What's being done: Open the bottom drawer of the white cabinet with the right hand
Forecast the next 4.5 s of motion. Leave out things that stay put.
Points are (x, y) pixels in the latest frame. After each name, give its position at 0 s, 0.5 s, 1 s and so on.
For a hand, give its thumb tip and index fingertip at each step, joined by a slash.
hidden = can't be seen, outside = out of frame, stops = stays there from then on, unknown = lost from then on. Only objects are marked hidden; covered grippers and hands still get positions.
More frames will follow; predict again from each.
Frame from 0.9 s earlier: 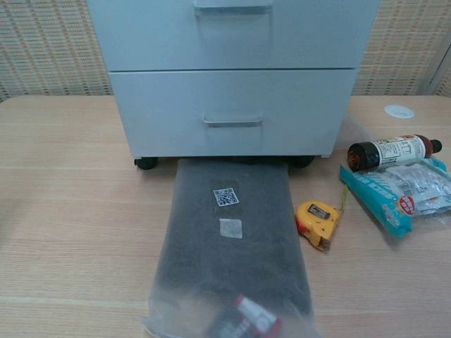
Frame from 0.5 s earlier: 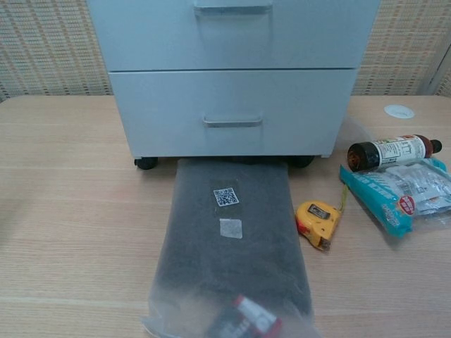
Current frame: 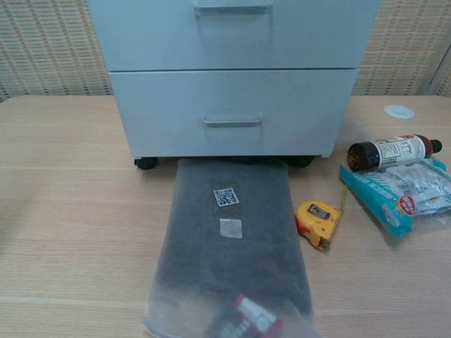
white drawer with handle: (232, 113) (232, 113) (232, 113) (232, 113) (232, 114) (233, 120) (234, 128) (234, 138) (235, 147) (235, 151)
right robot hand: outside (405, 168)/(352, 115) (345, 162)/(296, 115) (303, 159)/(259, 116) (296, 163)/(252, 122) (298, 173)/(252, 132) (302, 189)/(252, 146) (308, 207)/(253, 162) (307, 220)/(237, 171) (359, 158)/(287, 100)

